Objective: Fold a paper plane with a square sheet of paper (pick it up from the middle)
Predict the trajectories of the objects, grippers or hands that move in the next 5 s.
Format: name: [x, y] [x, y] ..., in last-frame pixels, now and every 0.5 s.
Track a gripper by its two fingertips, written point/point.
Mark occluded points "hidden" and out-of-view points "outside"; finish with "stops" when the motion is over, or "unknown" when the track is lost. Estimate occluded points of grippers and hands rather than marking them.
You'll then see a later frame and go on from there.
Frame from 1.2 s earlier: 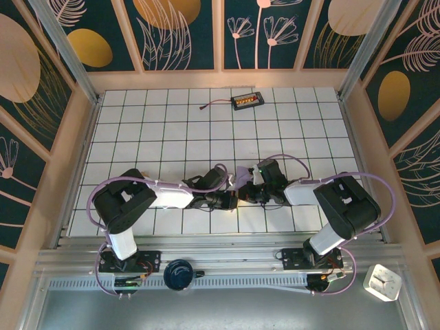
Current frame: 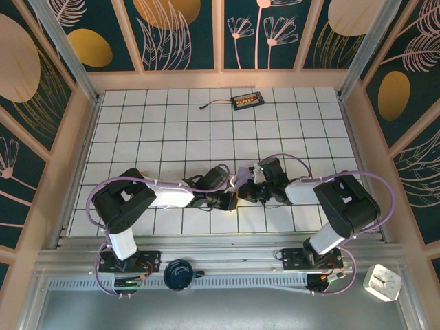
purple paper plane: [240, 185] [241, 185] [241, 185] [241, 185] [241, 184] [241, 185] [237, 187] [236, 184] [234, 182] stops
robot's left gripper: [235, 205]/[235, 205] [234, 206]/[234, 206] [233, 207]/[233, 207] [232, 207]/[232, 207] [231, 207]/[231, 207] [228, 206]/[232, 207] [216, 181]/[223, 180] [229, 183]/[235, 182] [236, 183]/[239, 182] [229, 176]/[229, 176] [226, 180]/[226, 180]
robot's right gripper: [237, 195]/[237, 195] [241, 192]/[241, 192] [245, 187]/[245, 187] [248, 183]/[248, 183] [255, 175]/[255, 175] [263, 164]/[263, 164] [248, 179]/[248, 179] [253, 188]/[253, 188] [252, 187]/[252, 187] [247, 183]/[251, 185] [230, 180]/[237, 184]

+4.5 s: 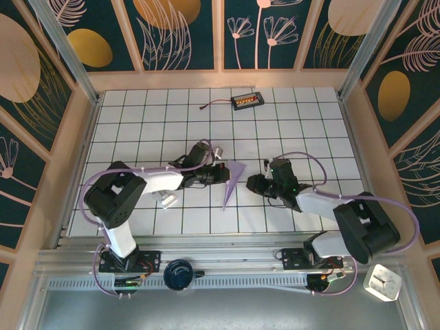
robot's left gripper: [229, 176]/[229, 176] [226, 180]/[226, 180] [223, 178]/[228, 178] [221, 178]/[229, 177] [229, 180]/[234, 180] [222, 181]/[222, 181] [223, 176]/[224, 176] [218, 177]/[223, 175] [187, 153]/[202, 149] [108, 153]/[132, 143] [110, 152]/[134, 145]
robot's right gripper: [247, 183]/[251, 185] [230, 180]/[237, 184] [238, 183]/[238, 183] [241, 183]/[241, 183] [241, 184]/[241, 184] [244, 180]/[244, 180] [240, 179]/[241, 179] [238, 176]/[242, 177] [263, 150]/[275, 154] [307, 147]/[329, 156] [308, 147]/[330, 155]

